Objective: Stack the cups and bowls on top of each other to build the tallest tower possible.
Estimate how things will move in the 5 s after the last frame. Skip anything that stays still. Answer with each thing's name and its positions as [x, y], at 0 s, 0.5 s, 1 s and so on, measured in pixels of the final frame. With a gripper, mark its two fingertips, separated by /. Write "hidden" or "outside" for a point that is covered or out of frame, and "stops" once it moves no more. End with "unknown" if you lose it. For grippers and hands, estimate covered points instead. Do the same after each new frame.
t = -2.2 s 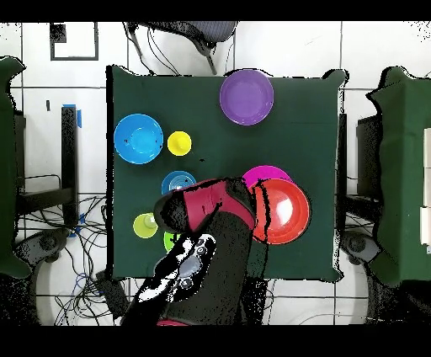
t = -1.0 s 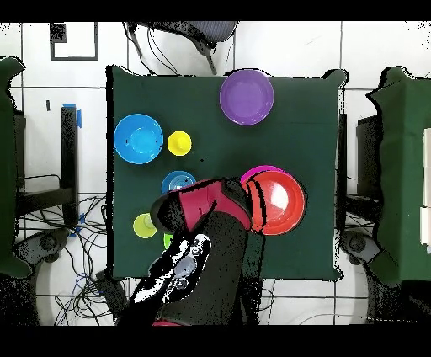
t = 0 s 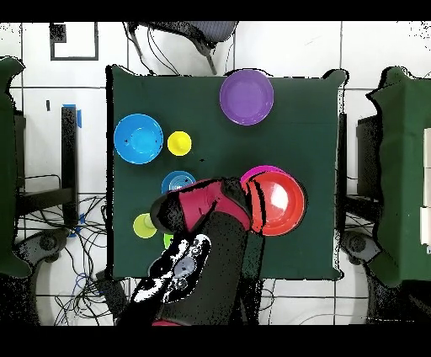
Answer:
red bowl: [273, 203] [273, 208] [275, 201] [275, 190] [273, 190] [273, 192] [272, 193] [271, 193] [277, 207] [284, 219] [284, 217]
gripper: [246, 200]/[246, 200] [248, 204]/[248, 204] [248, 198]/[248, 198] [247, 186]/[247, 186] [246, 184]/[246, 184] [246, 187]/[246, 187] [245, 188]/[245, 188] [244, 188]/[244, 188] [248, 199]/[248, 199] [257, 217]/[257, 217] [259, 216]/[259, 216]

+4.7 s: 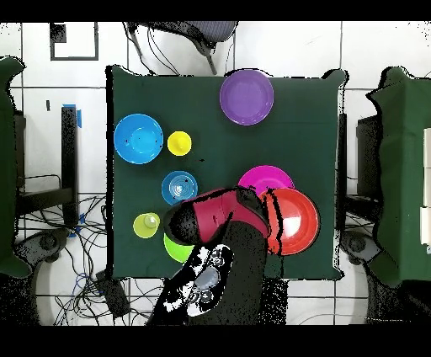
red bowl: [286, 222] [283, 214] [281, 203] [280, 197] [280, 197] [280, 197] [279, 197] [279, 199] [278, 199] [276, 198] [275, 202]
gripper: [258, 218]/[258, 218] [256, 211]/[256, 211] [251, 196]/[251, 196] [252, 194]/[252, 194] [252, 194]/[252, 194] [252, 195]/[252, 195] [252, 194]/[252, 194] [252, 196]/[252, 196] [252, 196]/[252, 196] [249, 195]/[249, 195] [248, 199]/[248, 199]

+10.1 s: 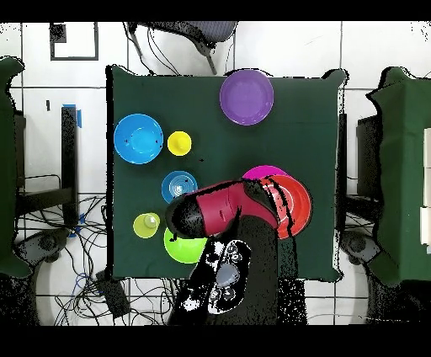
gripper: [252, 204]/[252, 204] [252, 207]/[258, 208] [245, 204]/[259, 206] [242, 204]/[256, 205] [242, 204]/[256, 205] [242, 203]/[256, 205] [244, 202]/[257, 204] [241, 197]/[255, 199] [243, 193]/[256, 196] [242, 190]/[256, 193] [239, 183]/[253, 187]

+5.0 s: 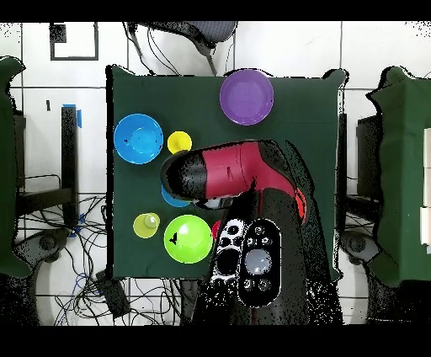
gripper: [240, 184]/[254, 188] [236, 175]/[251, 180] [243, 156]/[258, 161] [246, 140]/[261, 146] [243, 124]/[258, 130] [228, 90]/[243, 97] [220, 98]/[234, 104] [209, 112]/[224, 117] [203, 117]/[217, 121] [199, 119]/[214, 122] [199, 123]/[213, 127]

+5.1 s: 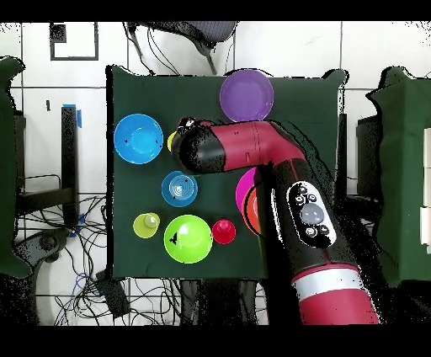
gripper: [198, 124]/[213, 128] [194, 138]/[209, 142] [195, 136]/[209, 139] [195, 134]/[210, 137] [195, 135]/[210, 138] [201, 134]/[216, 138] [200, 136]/[215, 139] [191, 137]/[205, 139] [191, 136]/[205, 137] [200, 126]/[215, 127] [205, 114]/[219, 116]

